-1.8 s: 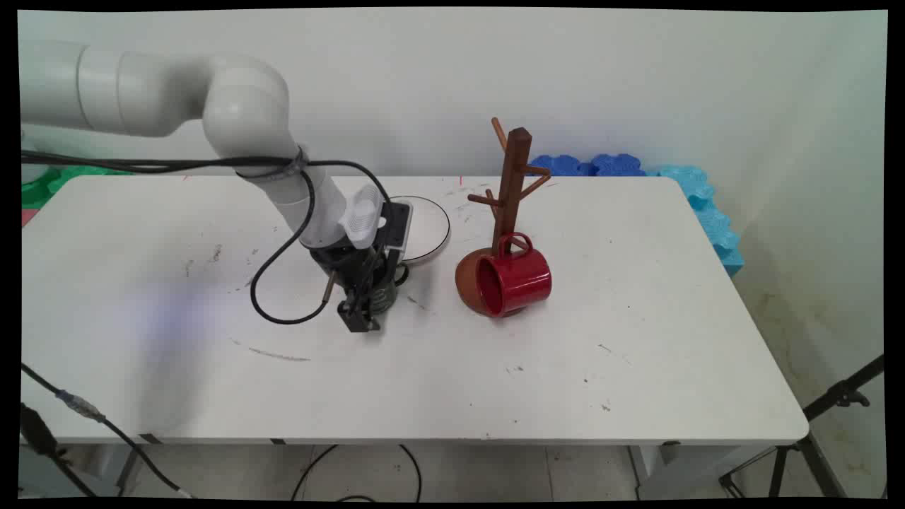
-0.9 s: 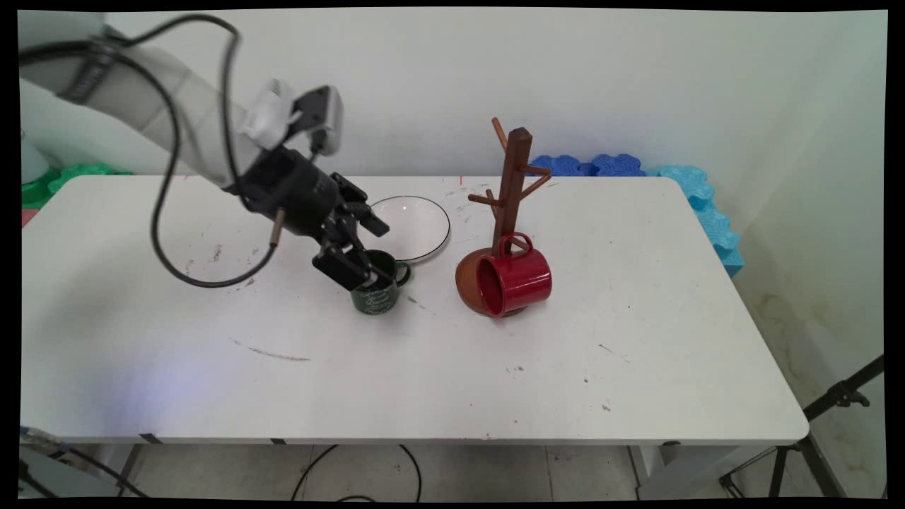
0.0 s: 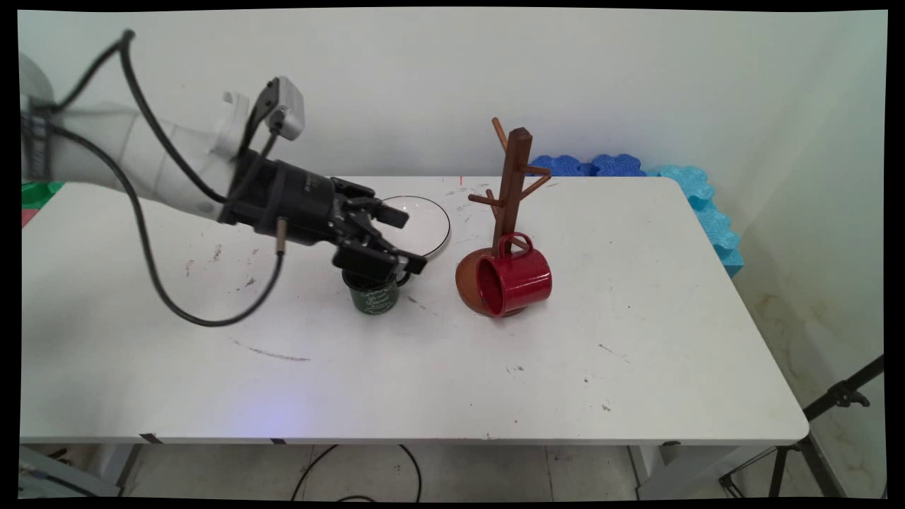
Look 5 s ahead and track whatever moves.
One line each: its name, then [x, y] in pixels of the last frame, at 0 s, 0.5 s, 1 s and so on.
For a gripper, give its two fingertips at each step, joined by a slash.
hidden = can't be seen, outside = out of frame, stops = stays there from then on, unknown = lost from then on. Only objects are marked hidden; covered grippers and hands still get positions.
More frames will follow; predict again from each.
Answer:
robot gripper: [421, 266]/[406, 221] [467, 255]/[442, 214] [489, 246]/[461, 209] [506, 248]/[475, 214] [509, 271]/[479, 235] [507, 292]/[475, 257] [506, 308]/[473, 275] [518, 310]/[486, 280] [531, 305]/[500, 278] [535, 298]/[511, 278] [533, 290]/[521, 282]

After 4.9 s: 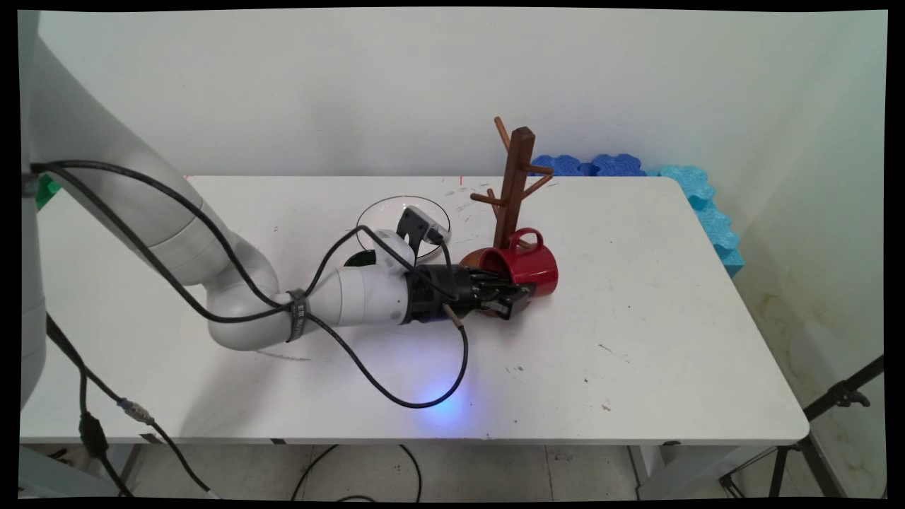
red mug: [522, 271] [528, 273] [519, 279] [509, 286] [498, 288] [483, 274] [469, 261] [449, 265] [409, 268] [369, 276] [349, 295]
robot gripper: [532, 290]/[520, 281] [540, 292]/[528, 284] [530, 301]/[519, 292] [519, 310]/[507, 300] [506, 314]/[495, 302] [491, 302]/[481, 290] [476, 290]/[466, 277] [452, 299]/[444, 284] [405, 303]/[402, 287] [361, 311]/[362, 296] [339, 329]/[342, 313]

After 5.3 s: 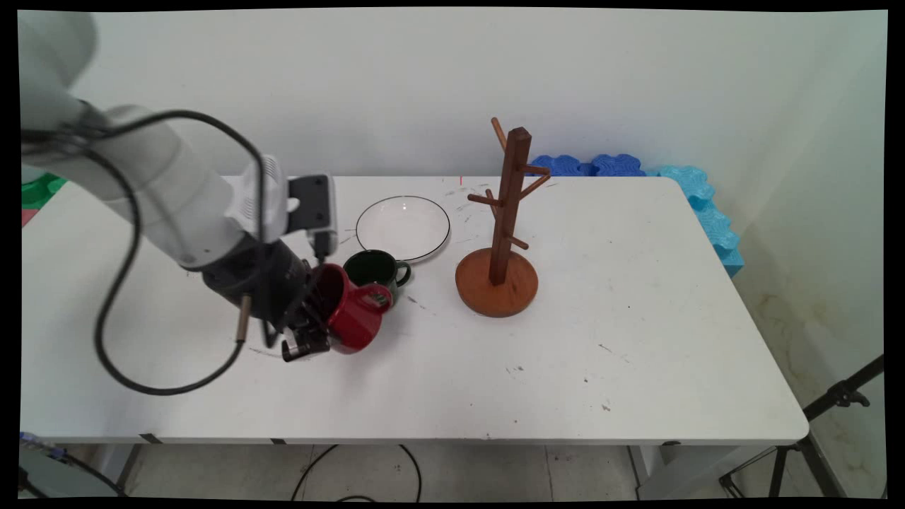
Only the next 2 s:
red mug: [346, 308] [360, 321] [379, 329] [393, 333] [407, 329]
robot gripper: [335, 341]/[339, 327] [352, 351]/[355, 339] [375, 359]/[376, 346] [390, 362]/[391, 348] [406, 368]/[404, 325]

